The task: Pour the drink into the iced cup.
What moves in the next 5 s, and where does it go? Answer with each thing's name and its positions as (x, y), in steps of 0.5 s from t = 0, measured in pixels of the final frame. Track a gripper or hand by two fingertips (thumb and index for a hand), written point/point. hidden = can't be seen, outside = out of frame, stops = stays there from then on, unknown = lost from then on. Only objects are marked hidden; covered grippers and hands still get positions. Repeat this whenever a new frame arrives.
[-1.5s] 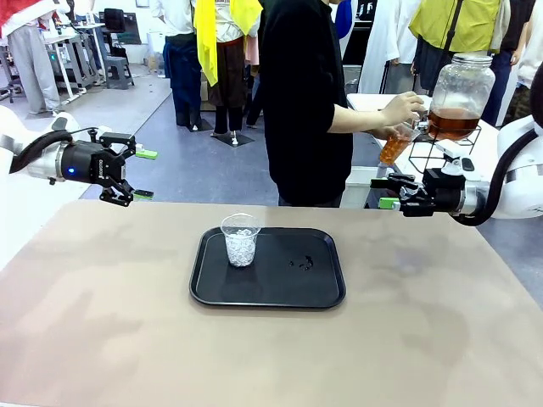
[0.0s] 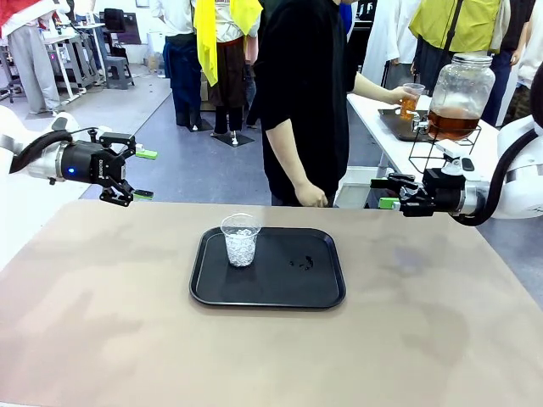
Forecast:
hand on the left: (323, 206)/(321, 211) (316, 210)/(312, 216) (308, 213)/(303, 221) (300, 214)/(294, 223) (294, 212)/(288, 222) (272, 211)/(265, 221) (237, 209)/(230, 220) (234, 196)/(235, 215) (234, 195)/(240, 217) (237, 201)/(244, 223) (236, 199)/(243, 220)
hand on the right: (416, 97)/(415, 90) outside outside outside outside outside (328, 206)/(333, 211) (325, 205)/(330, 210) stops

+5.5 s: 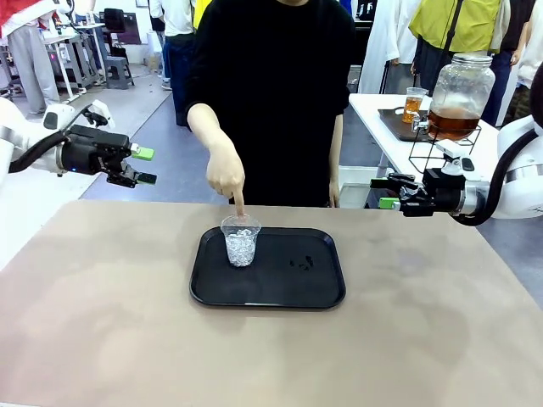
hand on the left: (235, 195)/(241, 217) (236, 191)/(243, 214) (238, 188)/(245, 211) (238, 187)/(244, 210) (236, 187)/(242, 211) (236, 188)/(241, 211) (235, 189)/(241, 212) (234, 191)/(240, 213) (233, 191)/(239, 214) (232, 191)/(238, 214) (234, 178)/(236, 194)
robot's left gripper: (152, 158)/(156, 179) (150, 163)/(155, 181) (152, 170)/(161, 172) (160, 201)/(169, 182) (161, 205)/(169, 184) (169, 218)/(176, 195) (184, 232)/(189, 210) (195, 242)/(199, 220) (196, 242)/(200, 220) (198, 244)/(202, 222) (205, 251)/(209, 228)

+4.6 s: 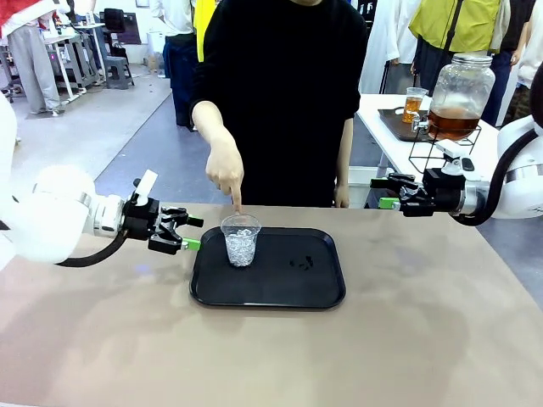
clear plastic cup with ice: (241, 240) (241, 240) (241, 240) (241, 240) (241, 240) (241, 240) (241, 240) (242, 238) (245, 226) (253, 192) (258, 168)
hand on the left: (232, 191)/(238, 214) (235, 175)/(235, 189) (237, 159)/(232, 165) (225, 190)/(221, 198) (220, 195)/(217, 201) (217, 196)/(213, 203) (215, 198)/(212, 204) (215, 198)/(211, 204) (215, 198)/(211, 204) (216, 198)/(212, 205) (220, 199)/(215, 206)
hand on the right: (337, 207)/(341, 213) (338, 207)/(342, 213) (339, 208)/(343, 214) (335, 208)/(339, 214) (329, 207)/(333, 214) (325, 207)/(330, 213) stops
robot's left gripper: (199, 246)/(203, 223) (207, 252)/(211, 229) (216, 253)/(219, 231) (222, 251)/(225, 229) (227, 251)/(231, 229) (234, 254)/(238, 232) (243, 256)/(245, 235) (247, 253)/(249, 236) (252, 246)/(253, 230) (259, 204)/(258, 189) (266, 180)/(263, 166)

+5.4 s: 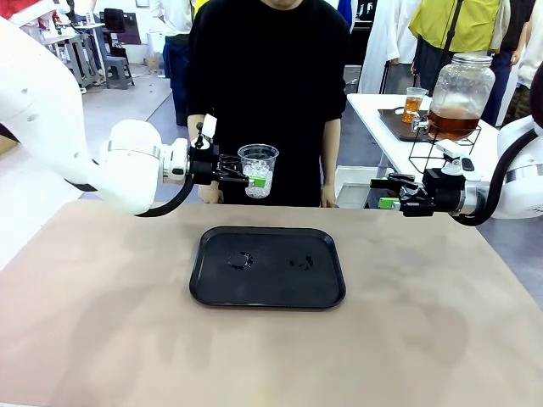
hand on the left: (222, 199)/(217, 206) (262, 152)/(254, 159) (284, 132)/(259, 138) (284, 145)/(253, 146) (278, 155)/(247, 159) (278, 155)/(247, 160) (278, 155)/(247, 161) (278, 154)/(248, 161) (281, 148)/(253, 156) (280, 146)/(252, 154) (275, 150)/(247, 159)
hand on the right: (323, 207)/(327, 213) (323, 206)/(327, 212) (323, 205)/(327, 210) (328, 202)/(331, 208) (341, 201)/(342, 207) (345, 201)/(346, 207) (346, 202)/(347, 208) (343, 200)/(344, 207) (340, 201)/(341, 207) (336, 201)/(337, 207) (334, 200)/(334, 206)
robot's left gripper: (265, 183)/(263, 169) (265, 183)/(263, 169) (265, 183)/(263, 169) (265, 183)/(263, 169) (265, 183)/(263, 169) (265, 183)/(263, 169) (265, 183)/(263, 169) (265, 183)/(263, 169) (261, 183)/(258, 166) (237, 191)/(237, 175) (202, 212)/(205, 192)

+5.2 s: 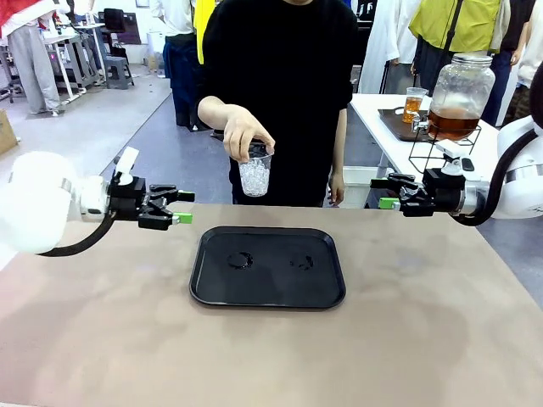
clear plastic cup with ice: (255, 170) (262, 179) (325, 164) (379, 150) (397, 148) (407, 148) stops
hand on the left: (272, 153)/(244, 161) (278, 163)/(255, 172) (337, 152)/(333, 156) (389, 136)/(397, 134) (410, 121)/(416, 115) (420, 115)/(426, 108) (422, 116)/(429, 109) (424, 116)/(431, 109) stops
hand on the right: (333, 199)/(333, 205) (326, 195)/(328, 201) (344, 165)/(352, 166) (369, 143)/(379, 139) (394, 144)/(401, 135) (404, 145)/(411, 135) (404, 145)/(412, 135) stops

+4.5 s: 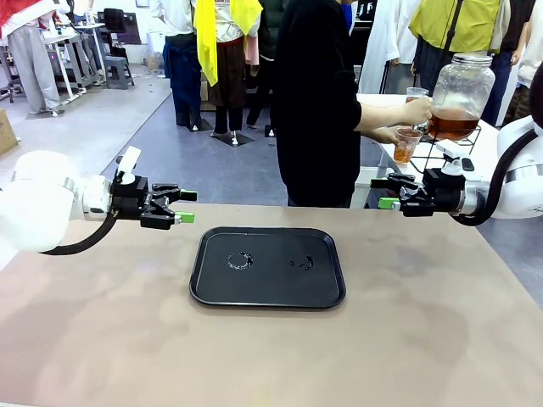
clear plastic cup with ice: (406, 145) (406, 144) (406, 144) (405, 144) (404, 144) (404, 144) (398, 142) (392, 127) (400, 113) (413, 119) (420, 122)
hand on the left: (427, 116)/(433, 109) (427, 116)/(433, 109) (427, 116)/(433, 109) (427, 116)/(433, 109) (427, 116)/(433, 108) (418, 118)/(424, 110) (419, 117)/(425, 109) (406, 131)/(411, 124) (384, 150)/(389, 145) (371, 159)/(377, 155) (355, 179)/(358, 179)
hand on the right: (402, 142)/(411, 133) (401, 142)/(411, 132) (401, 142)/(411, 132) (400, 141)/(410, 132) (399, 141)/(409, 132) (399, 141)/(409, 131) (393, 139)/(403, 131) (390, 123)/(399, 115) (401, 109)/(409, 102) (414, 115)/(421, 108) outside

